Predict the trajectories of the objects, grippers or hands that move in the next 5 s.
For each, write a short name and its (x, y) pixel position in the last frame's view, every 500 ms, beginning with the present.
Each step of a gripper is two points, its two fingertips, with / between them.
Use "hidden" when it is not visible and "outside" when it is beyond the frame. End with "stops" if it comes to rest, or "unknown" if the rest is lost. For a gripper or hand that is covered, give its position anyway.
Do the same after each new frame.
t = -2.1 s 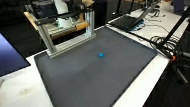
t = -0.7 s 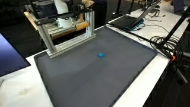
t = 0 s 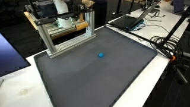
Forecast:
wooden hand roller: (82, 23) (82, 23) (82, 23) (82, 23) (82, 23) (82, 23) (81, 23) (81, 23) (81, 23) (81, 23) (86, 25)
gripper: (75, 1)/outside (75, 4)/(86, 2) (75, 4)/(86, 2) (76, 5)/(86, 3) (76, 8)/(86, 6) (76, 10)/(86, 8) (76, 10)/(85, 9) (75, 10)/(84, 9) (77, 11)/(82, 10) (78, 11)/(82, 10) (81, 11)/(86, 11)

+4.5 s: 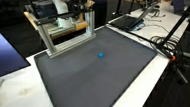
wooden hand roller: (81, 23) (86, 25) (91, 28) (97, 33) (101, 37) (102, 40) (101, 45) (102, 47) (102, 49) stops
gripper: (78, 11)/(83, 10) (81, 12)/(86, 11) (86, 14)/(91, 13) (94, 19)/(99, 18) (98, 25)/(104, 23) (98, 27)/(103, 25) (98, 33)/(103, 32) (99, 36)/(103, 34) (99, 38)/(104, 36) (101, 39)/(105, 37) (100, 40)/(104, 37)

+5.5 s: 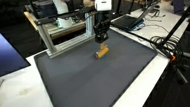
blue dough: (102, 56) (102, 56) hidden hidden (102, 55) (102, 55) hidden hidden (98, 50) (99, 51) (101, 52)
wooden hand roller: (102, 50) (103, 51) (104, 51) (104, 51) (102, 50) (102, 50) (104, 52) (102, 51) (98, 48) (99, 49) (100, 49)

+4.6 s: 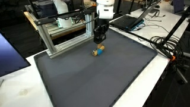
blue dough: (100, 52) (101, 53) (102, 54) (104, 55) (105, 56) hidden hidden hidden hidden (107, 54) (107, 54)
wooden hand roller: (99, 49) (100, 49) (101, 50) (103, 51) (105, 52) (106, 52) (106, 52) (107, 52) (107, 50) (108, 49) (110, 45)
gripper: (98, 41)/(102, 38) (99, 41)/(103, 38) (100, 41)/(104, 39) (102, 42)/(106, 39) (104, 42)/(108, 40) (105, 43)/(109, 40) (105, 43)/(109, 41) (104, 43)/(108, 40) (105, 42)/(109, 39) (107, 40)/(110, 37) (108, 35)/(112, 32)

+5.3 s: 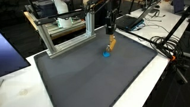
wooden hand roller: (112, 43) (112, 38) (112, 38) (110, 41) (109, 45) (108, 48) (107, 49) (107, 50) (106, 50) stops
gripper: (111, 31)/(113, 28) (113, 24)/(112, 21) (112, 25)/(111, 22) (112, 29)/(109, 26) (112, 35)/(109, 32) (111, 39)/(108, 36) (110, 40)/(107, 37) (110, 40)/(107, 37) (109, 41)/(106, 37) stops

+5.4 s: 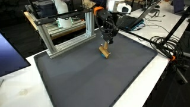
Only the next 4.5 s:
wooden hand roller: (104, 50) (107, 49) (109, 49) (109, 50) (109, 50) (110, 50) (109, 50) (107, 50) (105, 50) (105, 50)
gripper: (109, 40)/(106, 37) (113, 39)/(109, 36) (113, 39)/(110, 37) (113, 40)/(109, 37) (112, 40)/(109, 37) (112, 40)/(109, 37) (114, 39)/(111, 36) (109, 40)/(107, 37) (108, 41)/(104, 38) (109, 40)/(105, 37)

